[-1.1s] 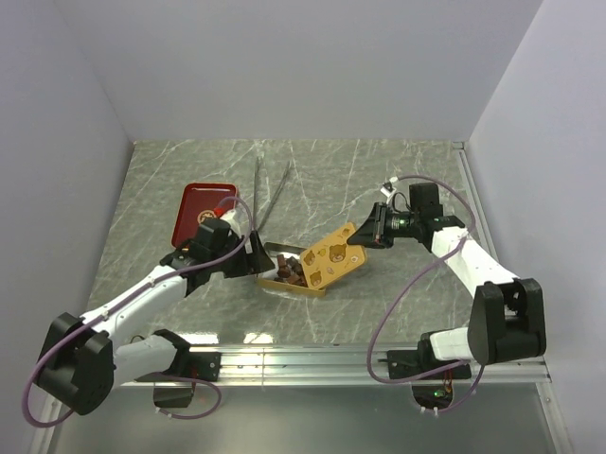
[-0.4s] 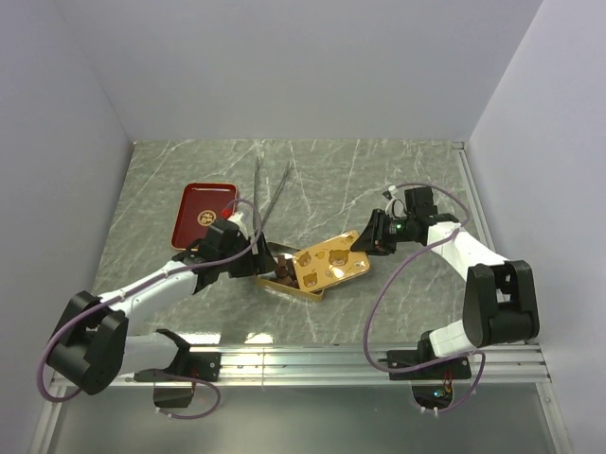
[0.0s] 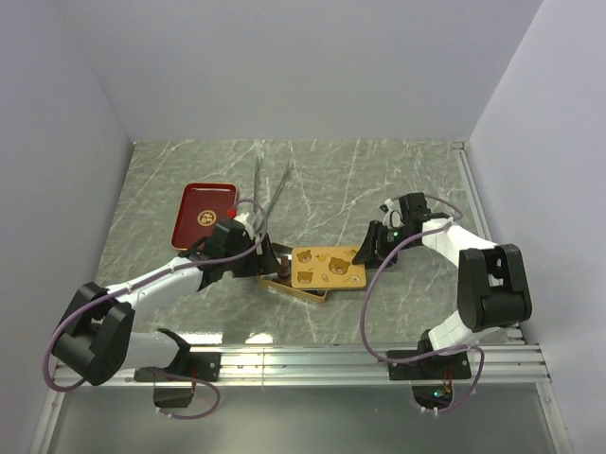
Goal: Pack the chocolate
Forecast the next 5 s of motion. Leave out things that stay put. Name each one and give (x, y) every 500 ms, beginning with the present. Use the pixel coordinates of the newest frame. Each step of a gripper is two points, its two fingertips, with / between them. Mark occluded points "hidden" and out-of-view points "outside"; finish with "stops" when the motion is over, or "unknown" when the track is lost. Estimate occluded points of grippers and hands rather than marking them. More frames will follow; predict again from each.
yellow tin lid with bear pictures: (329, 268) (325, 270) (319, 271) (312, 271) (309, 271) (308, 272) (309, 272) (309, 272) (308, 272) (306, 271) (304, 270)
yellow tin box of chocolates: (296, 272) (298, 273) (299, 274) (302, 274) (305, 275) (307, 275) (308, 275) (309, 275) (308, 275) stops
robot's left gripper: (258, 270)/(281, 268) (261, 271)/(283, 268) (263, 270)/(285, 268) (264, 271)/(286, 269) (266, 271)/(288, 270) (270, 275)/(285, 274) (271, 276)/(282, 275) (271, 279)/(282, 277) (272, 279)/(282, 277) (255, 274)/(280, 272) (210, 239)/(236, 228)
robot's right gripper: (353, 262)/(361, 266) (352, 268)/(361, 272) (346, 271)/(355, 274) (340, 279)/(349, 282) (336, 276)/(346, 279) (334, 275)/(344, 277) (335, 275)/(345, 277) (333, 276)/(344, 278) (333, 275)/(344, 277) (329, 263)/(342, 264) (359, 233)/(373, 236)

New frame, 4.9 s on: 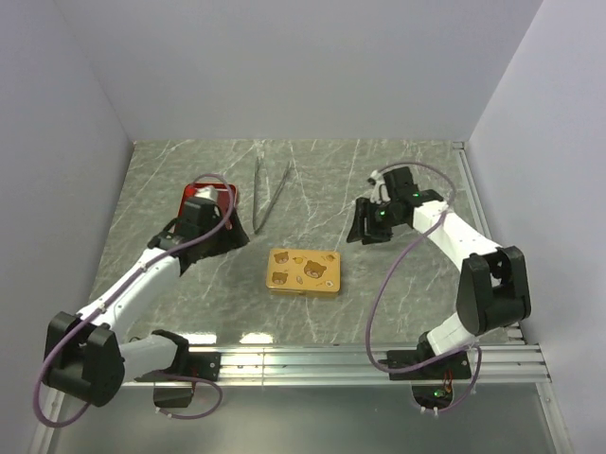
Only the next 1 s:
robot's left gripper: (221, 247)/(247, 239) (165, 218)/(190, 202) (152, 203)/(179, 187)
robot's right gripper: (348, 240)/(362, 242) (409, 209)/(423, 216) (413, 196)/(427, 203)

